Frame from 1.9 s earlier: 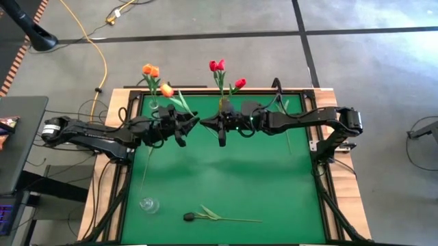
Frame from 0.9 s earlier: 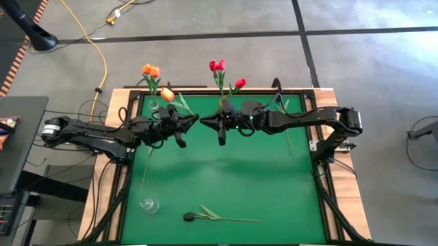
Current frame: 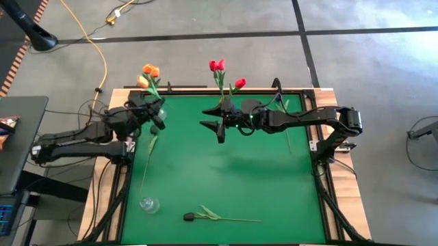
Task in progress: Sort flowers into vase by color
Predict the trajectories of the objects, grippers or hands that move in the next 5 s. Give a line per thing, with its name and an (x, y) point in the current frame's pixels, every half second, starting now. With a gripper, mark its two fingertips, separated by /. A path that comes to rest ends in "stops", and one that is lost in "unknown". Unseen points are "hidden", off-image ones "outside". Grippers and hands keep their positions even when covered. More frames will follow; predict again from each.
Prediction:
orange tulip: (155, 94) (142, 91) (142, 92) (144, 95) (146, 97) (152, 100) (156, 102) stops
robot's left gripper: (164, 98)/(164, 98) (151, 93)/(151, 93) (147, 93)/(147, 93) (147, 96)/(147, 96) (149, 101)/(149, 101) (151, 103)/(152, 104) (148, 106)/(154, 108) (153, 122)/(158, 125) stops
robot's right gripper: (200, 122)/(203, 112) (200, 122)/(203, 112) (200, 122)/(203, 113) (200, 122)/(203, 112) (200, 122)/(203, 112) (200, 122)/(203, 112) (211, 118)/(214, 108) (247, 123)/(254, 117) (271, 125)/(279, 121) (275, 120)/(284, 118) (278, 119)/(287, 118)

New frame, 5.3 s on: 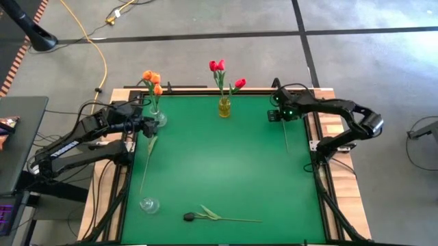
black tulip: (283, 117) (281, 115) (276, 108) (265, 94) (248, 94) (224, 111) (218, 109) (217, 110) (216, 113) (213, 123) (213, 125)
robot's left gripper: (155, 120)/(159, 123) (156, 121)/(160, 123) (160, 129)/(160, 132) (180, 122)/(179, 128) (208, 127)/(207, 133) (216, 129)/(215, 135) (215, 127)/(215, 132) (214, 127)/(214, 131) (215, 131)/(215, 136) (215, 136)/(215, 141) (215, 140)/(215, 141)
robot's right gripper: (276, 119)/(286, 119) (280, 125)/(282, 125) (274, 115)/(274, 115) (265, 93)/(266, 93) (248, 104)/(248, 104) (222, 118)/(222, 118) (216, 117)/(216, 117) (215, 116)/(215, 116) (215, 121)/(215, 121) (210, 131)/(210, 131) (212, 131)/(212, 131)

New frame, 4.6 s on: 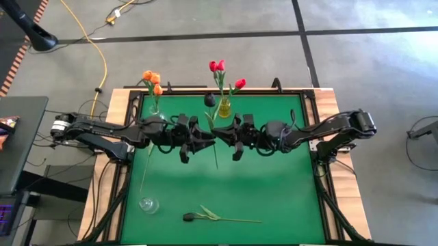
black tulip: (212, 125) (213, 125) (194, 137) (172, 153) (160, 178) (151, 186) (151, 192) (150, 194) (149, 190) (151, 191) (147, 190)
robot's left gripper: (215, 138)/(215, 143) (215, 140)/(215, 141) (209, 140)/(209, 140) (170, 169)/(170, 169) (151, 195)/(151, 195) (148, 192)/(148, 192) (148, 197)/(148, 197) (148, 200)/(148, 200) (145, 196)/(145, 196) (145, 196)/(143, 198) (140, 198)/(138, 201)
robot's right gripper: (211, 131)/(211, 130) (212, 131)/(212, 130) (212, 141)/(211, 136) (213, 157)/(211, 147) (216, 166)/(215, 156) (217, 168)/(217, 158) (217, 166)/(217, 158) (216, 162)/(216, 155) (215, 159)/(215, 152) (216, 162)/(215, 155) (217, 180)/(217, 170)

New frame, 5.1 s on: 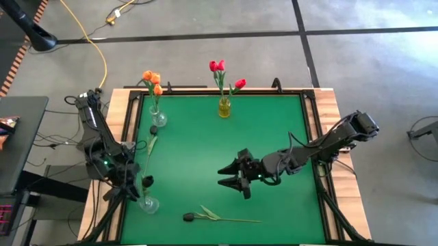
black tulip: (216, 217) (216, 217) (216, 217) (216, 217) (216, 217) (216, 217) (216, 217) (217, 216) (219, 186) (213, 140) (209, 120)
robot's left gripper: (139, 198)/(136, 201) (136, 190)/(133, 194) (151, 172)/(149, 178) (163, 156)/(162, 163) (167, 154)/(167, 160) (170, 156)/(170, 162) (170, 156)/(170, 162) (170, 155)/(170, 162) (173, 150)/(172, 156) (174, 132)/(174, 138) (189, 131)/(189, 136)
robot's right gripper: (218, 182)/(218, 173) (224, 193)/(224, 182) (216, 206)/(216, 194) (220, 208)/(221, 195) (223, 218)/(222, 205) (226, 228)/(224, 215) (230, 228)/(229, 218) (230, 219)/(230, 219) (234, 194)/(234, 193) (224, 151)/(224, 151) (215, 132)/(215, 132)

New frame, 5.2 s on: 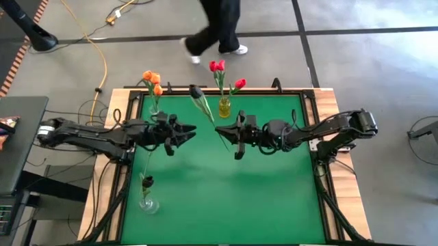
black tulip: (208, 114) (205, 115) (205, 116) (205, 116) (204, 117) (204, 116) (204, 115) (204, 115) (203, 115) (203, 115) (198, 120)
robot's left gripper: (196, 128)/(195, 134) (207, 126)/(206, 131) (207, 123)/(206, 130) (214, 127)/(213, 133) (212, 123)/(212, 130) (212, 123)/(212, 130) (212, 120)/(212, 127) (212, 122)/(212, 126) (212, 124)/(212, 125) (212, 125)/(212, 125) (204, 130)/(204, 130)

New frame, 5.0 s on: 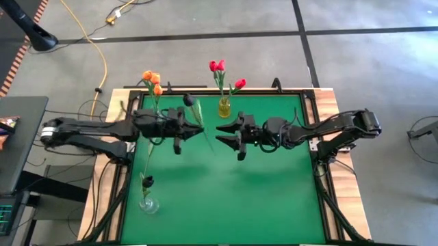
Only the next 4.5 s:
black tulip: (198, 120) (144, 133) (139, 137) (141, 138) (143, 140) (146, 142) (141, 151) (137, 160) (132, 162) (129, 163)
robot's left gripper: (204, 130)/(204, 130) (152, 144)/(152, 144) (145, 147)/(145, 147) (161, 151)/(161, 151) (160, 157)/(160, 157) (152, 154)/(152, 154) (138, 162)/(138, 162) (136, 169)/(136, 169) (134, 171)/(134, 171) (126, 173)/(126, 173)
robot's right gripper: (215, 137)/(216, 129) (218, 128)/(220, 121) (220, 128)/(223, 122) (219, 132)/(221, 126) (218, 136)/(220, 129) (218, 136)/(220, 129) (218, 134)/(220, 127) (218, 131)/(220, 125) (218, 126)/(220, 121) (218, 124)/(220, 120)

